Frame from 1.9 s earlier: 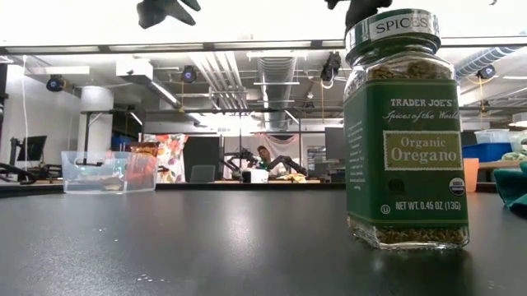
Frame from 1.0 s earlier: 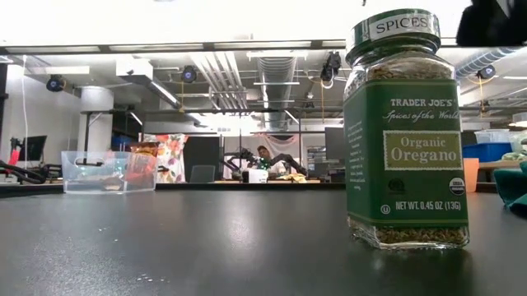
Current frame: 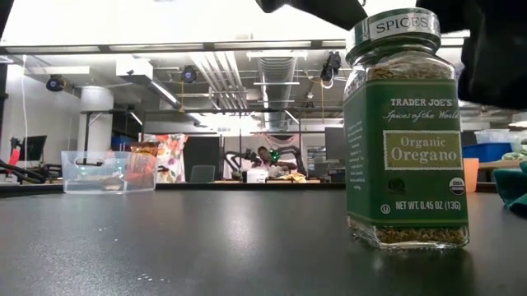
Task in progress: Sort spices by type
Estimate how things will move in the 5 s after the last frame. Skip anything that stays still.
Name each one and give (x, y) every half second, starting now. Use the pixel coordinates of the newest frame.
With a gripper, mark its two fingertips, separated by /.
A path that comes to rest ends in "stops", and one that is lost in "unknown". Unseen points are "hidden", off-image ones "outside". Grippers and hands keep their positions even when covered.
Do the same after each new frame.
green-labeled oregano jar: (404, 132) (385, 97) (365, 62) (349, 35) hidden hidden hidden hidden hidden hidden hidden
robot's left gripper: (370, 8)/outside (394, 67)/outside (399, 67)/(447, 28) outside outside outside outside outside outside outside outside
robot's right gripper: (485, 95)/(485, 95) (466, 68)/(466, 68) (465, 69)/(465, 69) (455, 75)/(455, 75) (437, 73)/(437, 74) (427, 69)/(427, 70) (421, 72)/(421, 72) (423, 71)/(423, 71) (413, 72)/(413, 72) (404, 75)/(404, 75) (398, 78)/(398, 78)

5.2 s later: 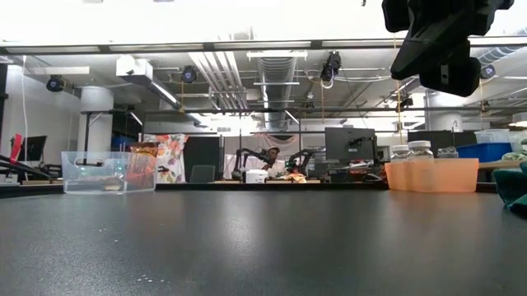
robot's left gripper: outside outside outside outside outside outside outside (153, 31)/(153, 31) (153, 12)/(153, 12) (130, 32)/(130, 32) (138, 74)/(138, 74)
robot's right gripper: (397, 78)/(398, 78) (396, 78)/(396, 78) (356, 19)/(356, 19) outside outside outside outside outside (393, 4)/(393, 4) (408, 28)/(408, 28) (402, 58)/(402, 59)

